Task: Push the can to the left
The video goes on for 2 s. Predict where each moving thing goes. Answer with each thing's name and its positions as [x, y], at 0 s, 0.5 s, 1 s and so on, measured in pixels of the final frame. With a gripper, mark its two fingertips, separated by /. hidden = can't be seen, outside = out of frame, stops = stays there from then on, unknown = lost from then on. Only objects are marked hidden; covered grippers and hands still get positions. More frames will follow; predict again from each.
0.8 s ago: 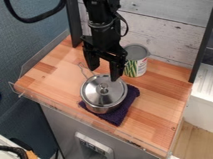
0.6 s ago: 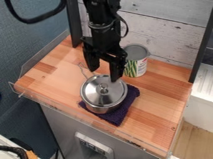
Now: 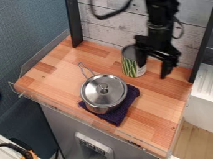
green bean can: [135, 61] [131, 59] [119, 56] [94, 52] [80, 50]
black robot gripper: [140, 67]/[163, 78] [144, 63]/[165, 73] [134, 57]/[153, 65] [105, 53]/[123, 61] [87, 51]/[105, 58]

